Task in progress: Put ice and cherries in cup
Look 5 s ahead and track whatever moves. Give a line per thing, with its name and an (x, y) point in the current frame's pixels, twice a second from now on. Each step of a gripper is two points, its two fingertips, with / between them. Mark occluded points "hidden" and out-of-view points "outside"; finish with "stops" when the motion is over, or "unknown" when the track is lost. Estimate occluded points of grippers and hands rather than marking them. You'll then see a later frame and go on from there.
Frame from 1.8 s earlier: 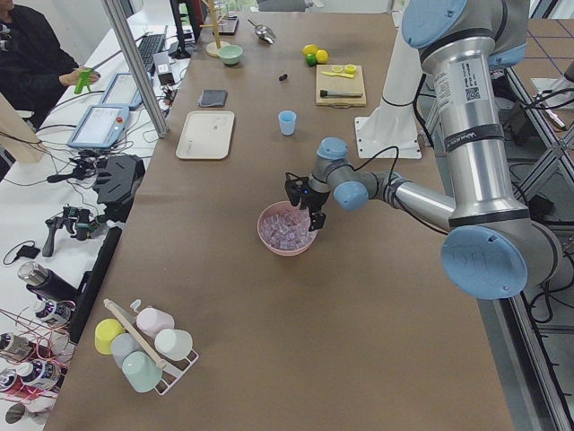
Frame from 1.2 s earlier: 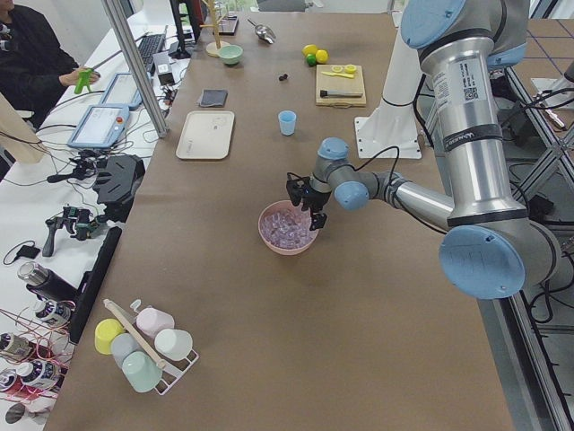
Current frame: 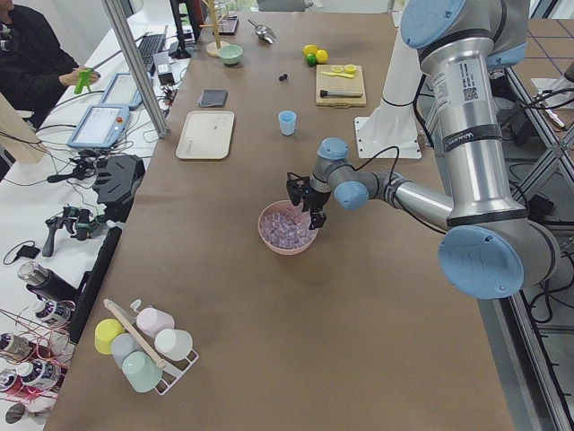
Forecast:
clear ice cube: (307, 224) (306, 223) (306, 222) (305, 220) (300, 219) (295, 216) (279, 180) (271, 149) (278, 127) (285, 105) (285, 105)
robot's left gripper: (311, 229)/(305, 213) (311, 229)/(305, 214) (310, 228)/(305, 214) (309, 228)/(304, 213) (304, 228)/(300, 213) (299, 225)/(295, 210) (281, 196)/(278, 181) (272, 153)/(269, 140) (279, 126)/(277, 113) (289, 112)/(286, 100) (288, 112)/(286, 100)

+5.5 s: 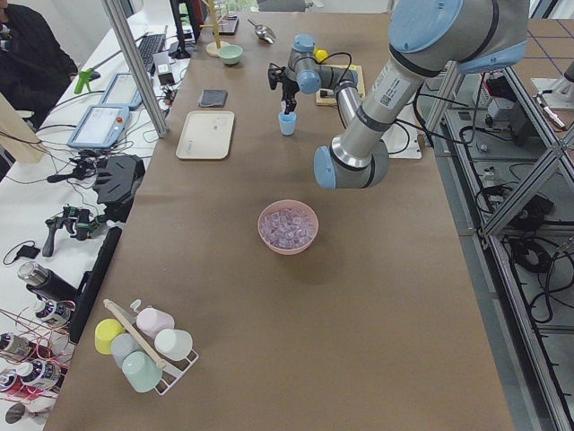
robot's left gripper: (286, 115)/(284, 103) (287, 119)/(284, 105) (287, 118)/(284, 103) (272, 118)/(272, 102) (248, 120)/(251, 104) (234, 115)/(237, 99) (228, 114)/(231, 97) stops
robot's right gripper: outside outside outside (288, 6)/(289, 2) (278, 21)/(278, 17) (281, 49)/(276, 43) (283, 66)/(278, 59) (284, 76)/(278, 68) (283, 77)/(278, 70) (280, 76)/(279, 74) (279, 71)/(279, 71)

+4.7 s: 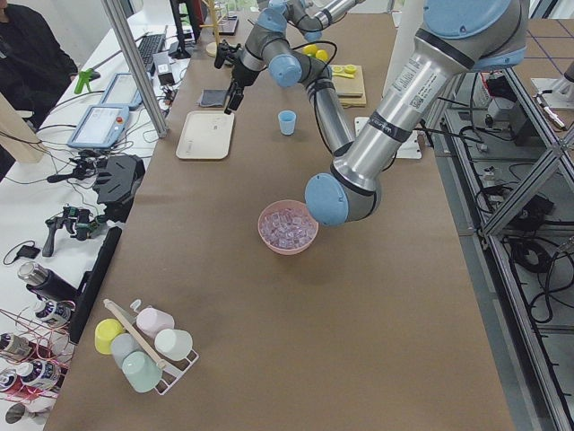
dark cherries: hidden hidden hidden (275, 76) (281, 91) (284, 101) hidden hidden hidden hidden hidden
robot's left gripper: (227, 114)/(229, 97) (226, 114)/(229, 97) (220, 126)/(226, 110) (212, 160)/(222, 143) (204, 192)/(217, 174) (198, 212)/(212, 193) (194, 222)/(208, 202) (197, 232)/(210, 210) (216, 250)/(228, 226) (234, 278)/(244, 250) (241, 301)/(248, 271)
robot's right gripper: (280, 75)/(280, 74) (277, 67)/(277, 67) (269, 70)/(269, 70) (274, 89)/(274, 89) (281, 102)/(281, 102) (284, 105)/(284, 105) (284, 106)/(284, 106) (283, 106)/(282, 102) (277, 85)/(277, 77) (274, 51)/(273, 43) (276, 23)/(276, 16)

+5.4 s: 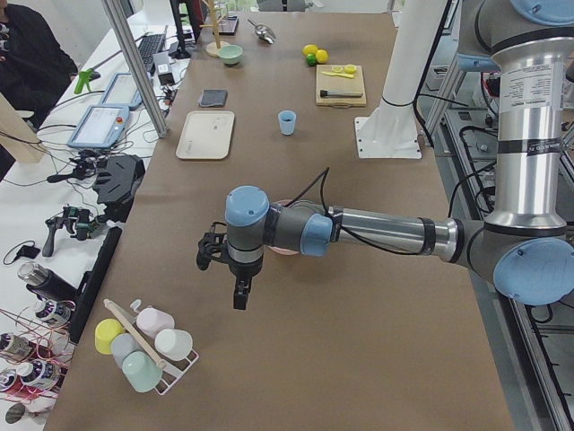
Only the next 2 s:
robot's left gripper: (242, 306)/(248, 276) (245, 307)/(251, 277) (254, 312)/(258, 281) stops

